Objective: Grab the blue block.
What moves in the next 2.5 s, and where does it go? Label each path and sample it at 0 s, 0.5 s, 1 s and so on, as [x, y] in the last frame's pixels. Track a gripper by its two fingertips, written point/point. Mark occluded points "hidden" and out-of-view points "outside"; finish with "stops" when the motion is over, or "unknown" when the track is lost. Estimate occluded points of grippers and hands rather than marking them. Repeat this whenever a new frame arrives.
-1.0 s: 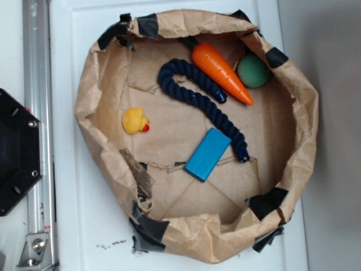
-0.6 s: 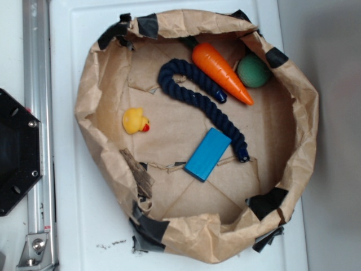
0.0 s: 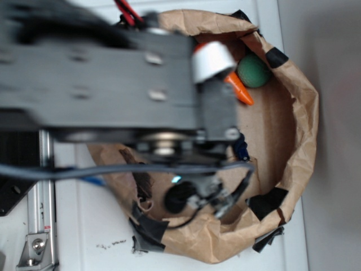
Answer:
black robot gripper: [151, 123]/[193, 158] [167, 131]/[207, 162] [182, 138]/[221, 166] [196, 143]/[219, 158] [195, 126]/[223, 144] [195, 117]/[228, 138]

